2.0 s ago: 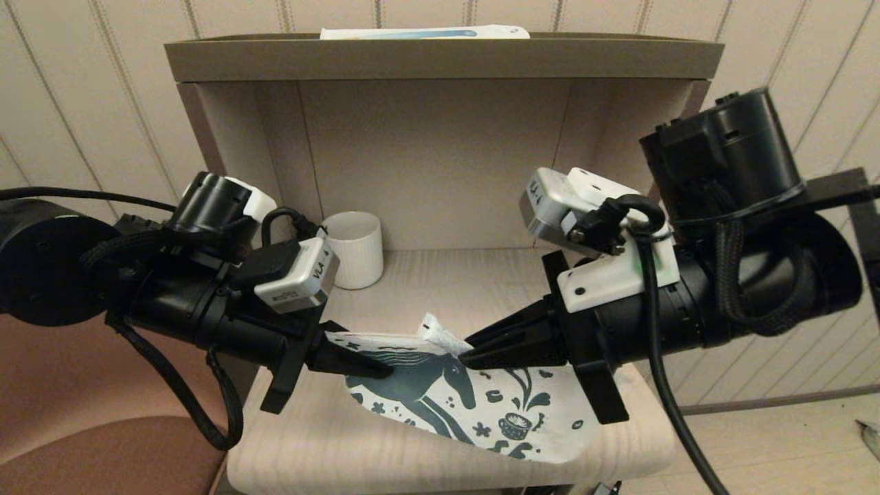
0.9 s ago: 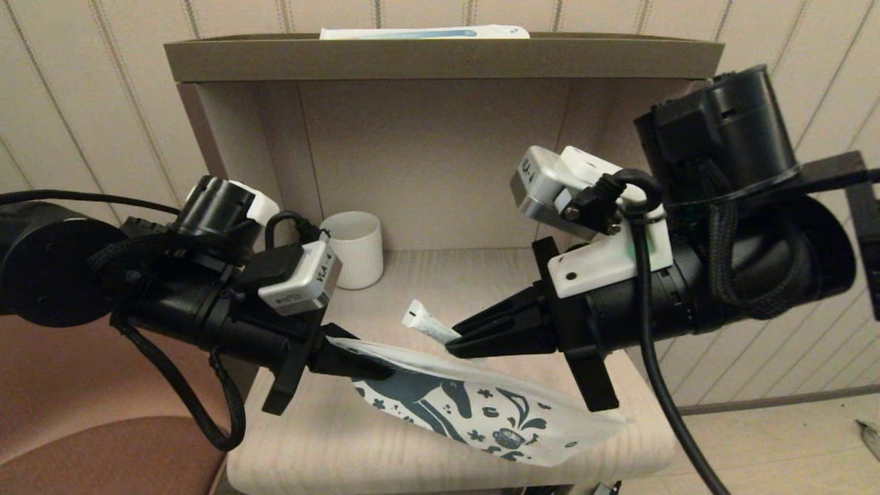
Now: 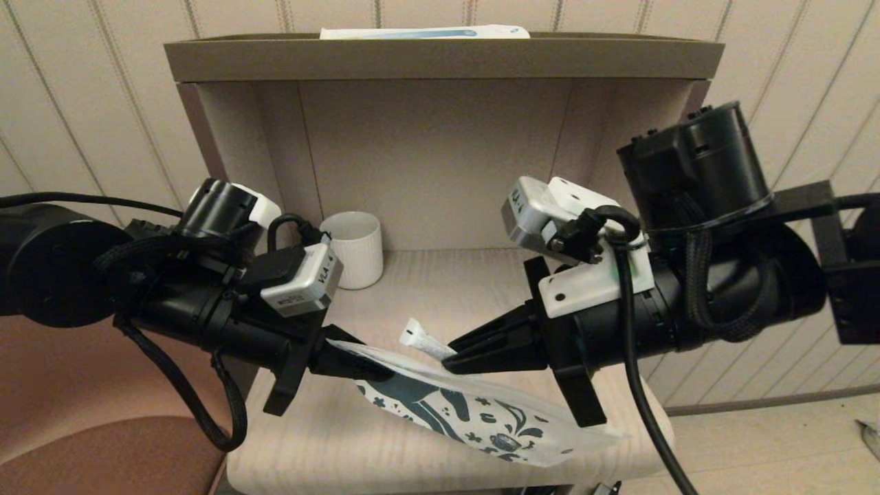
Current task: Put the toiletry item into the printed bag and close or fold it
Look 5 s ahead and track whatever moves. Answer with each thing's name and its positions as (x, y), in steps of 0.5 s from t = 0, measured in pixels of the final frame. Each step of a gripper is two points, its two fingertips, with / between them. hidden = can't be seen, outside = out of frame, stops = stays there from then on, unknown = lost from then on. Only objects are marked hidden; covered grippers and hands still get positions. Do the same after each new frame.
white zip bag with horse print: (476, 408) (476, 409) (479, 400) (486, 387) (492, 371) (495, 374) (498, 374) (496, 374) (494, 374) (495, 370) (496, 366)
small white toothpaste tube: (430, 344) (434, 352) (442, 347) (448, 331) (445, 307) (435, 318) (428, 305) (428, 305) (429, 305) (436, 316) (444, 326)
robot's left gripper: (394, 372)/(394, 375) (396, 370)/(395, 373) (395, 371)/(395, 374) (405, 351)/(405, 353) (422, 347)/(422, 349) stops
robot's right gripper: (446, 365)/(447, 360) (447, 371)/(448, 366) (451, 366)/(451, 361) (462, 348)/(462, 343) (459, 330)/(459, 325) (448, 340)/(449, 336) (439, 327)/(440, 322) (439, 322)/(439, 318) (439, 325)/(440, 321) (442, 332)/(443, 328) (456, 342)/(456, 338)

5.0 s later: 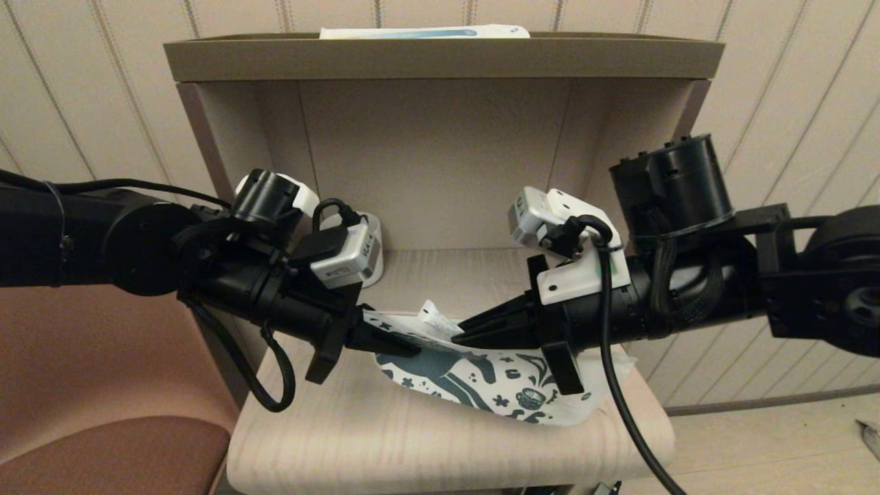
white zip bag with horse print: (496, 366) (491, 363) (490, 368) (467, 354) (445, 320) (436, 299) (433, 293) stops
robot's left gripper: (420, 349)/(420, 351) (420, 349)/(420, 351) (418, 348)/(418, 350) (402, 338)/(402, 340) (375, 312)/(374, 314) (362, 293)/(362, 294) (362, 288)/(361, 289) (359, 289)/(358, 290) stops
robot's right gripper: (456, 342)/(456, 338) (464, 355)/(468, 324) (478, 353)/(484, 282) (552, 353)/(551, 276) (598, 359)/(580, 283) (589, 373)/(569, 296) (564, 359)/(550, 288) (538, 365)/(530, 289) (514, 352)/(508, 278) (502, 349)/(497, 274) (500, 344)/(496, 267)

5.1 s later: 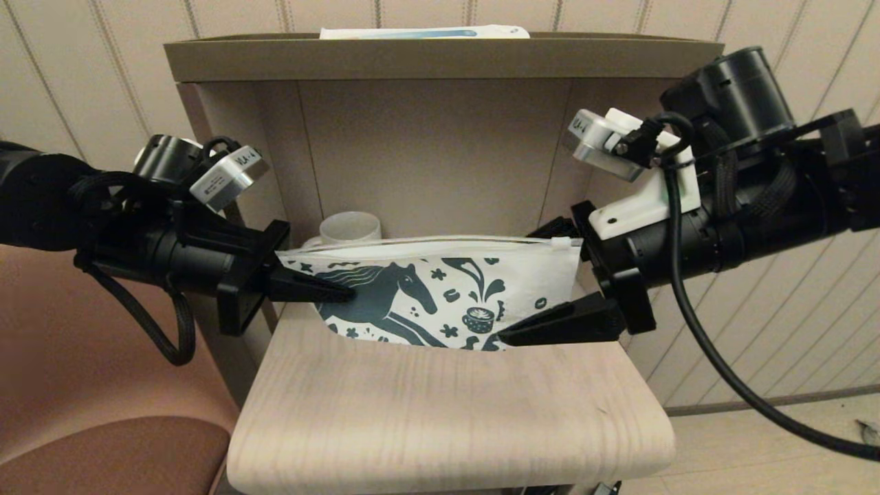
white zip bag with horse print: (436, 292) (436, 286) (434, 283) (434, 284) (437, 286) (444, 313) (443, 359) (426, 362) (392, 391) (392, 400) (409, 384)
robot's left gripper: (357, 293)/(356, 295) (356, 290)/(356, 291) (356, 290)/(355, 292) (356, 296)/(355, 297) (358, 284)/(349, 313) (356, 259)/(335, 317) (346, 253)/(325, 304) (334, 275)/(333, 277) (335, 263)/(334, 265) (333, 270)/(332, 271) (339, 279)/(338, 280)
robot's right gripper: (501, 338)/(497, 262) (500, 334)/(496, 267) (491, 299)/(491, 294) (493, 303)/(492, 300) (495, 304)/(495, 301) (505, 328)/(505, 325) (499, 376)/(499, 373) (480, 373)/(480, 369) (442, 406)/(442, 401) (440, 417)/(440, 412) (463, 404)/(463, 399)

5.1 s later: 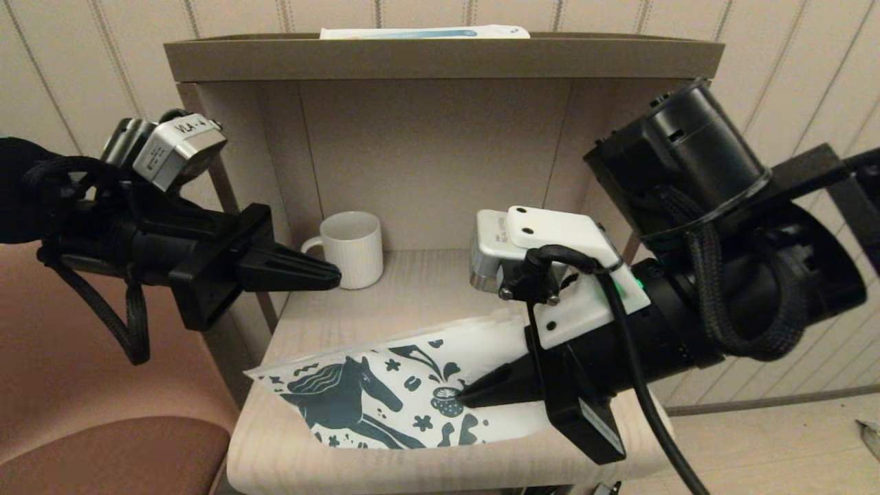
white zip bag with horse print: (411, 382) (394, 368) (392, 370) (390, 373) (391, 373) (383, 356) (377, 355) (382, 352) (378, 337) (374, 338) (363, 337)
robot's left gripper: (343, 280)/(342, 282) (370, 295)/(370, 296) (383, 284)/(368, 318) (391, 280)/(365, 339) (359, 243)/(329, 308) (377, 259)/(345, 335) (384, 265)/(350, 345) (362, 244)/(326, 323) (387, 268)/(353, 351) stops
robot's right gripper: (459, 401)/(460, 397) (444, 384)/(444, 380) (443, 383)/(443, 379) (435, 367)/(436, 363) (443, 385)/(443, 381) (435, 368)/(436, 364) (429, 361)/(429, 357) (433, 362)/(433, 358) (431, 347)/(431, 343) (426, 349)/(426, 345) (412, 351)/(413, 348)

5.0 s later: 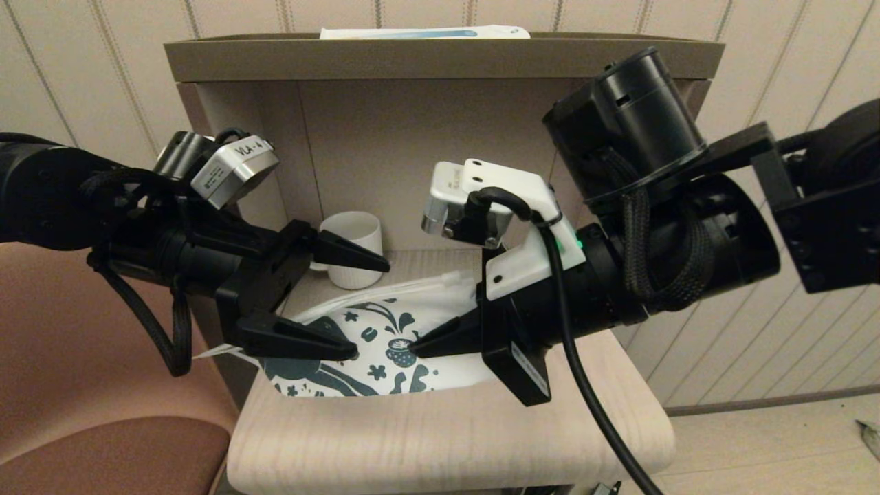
white zip bag with horse print: (363, 337) (371, 358) (367, 342) stops
robot's left gripper: (392, 270)/(357, 353) (391, 269)/(357, 352) (391, 274)/(360, 351) (378, 307)/(377, 309) stops
robot's right gripper: (412, 351)/(413, 348) (423, 371)/(423, 367) (416, 358)/(417, 354) (414, 360)/(415, 356) (415, 360)/(415, 356) (409, 375)/(417, 334) (415, 402)/(432, 321) (416, 397)/(437, 304) (414, 394)/(439, 299) (420, 382)/(446, 289) (427, 372)/(453, 281)

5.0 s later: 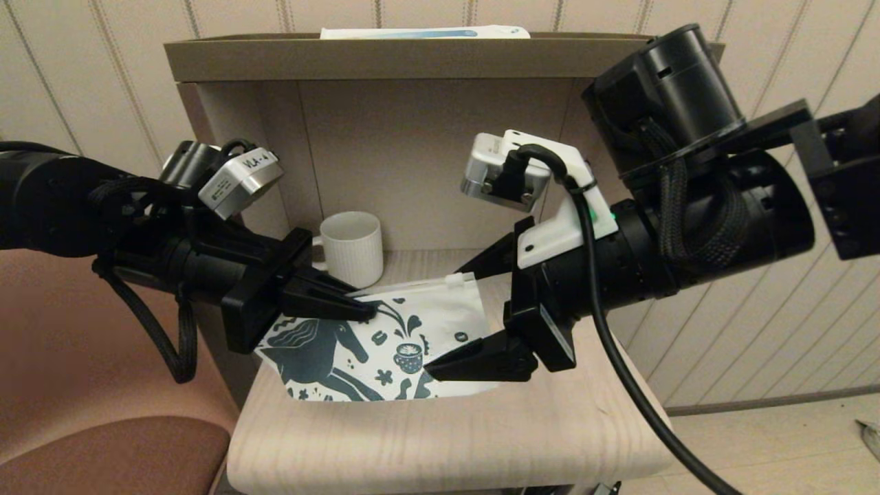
white zip bag with horse print: (371, 340) (373, 339) (374, 327) (374, 332) (370, 342) (354, 354) (314, 355) (289, 353) (295, 358) (323, 365) (326, 378)
robot's left gripper: (378, 311)/(377, 314) (378, 312)/(378, 314) (378, 312)/(377, 315) (379, 315)/(378, 318) (388, 291)/(369, 340) (392, 279)/(364, 350) (389, 269)/(356, 348) (385, 261)/(352, 342) (384, 259)/(351, 341) (382, 258)/(349, 341) (376, 253)/(343, 335)
robot's right gripper: (427, 372)/(453, 281) (426, 348)/(447, 282) (437, 317)/(438, 314) (437, 320)/(438, 316) (435, 322)/(436, 319) (414, 344)/(415, 341) (374, 349)/(375, 346) (341, 352)/(343, 348) (353, 358)/(355, 355) (373, 355)/(374, 352) (376, 372)/(377, 368)

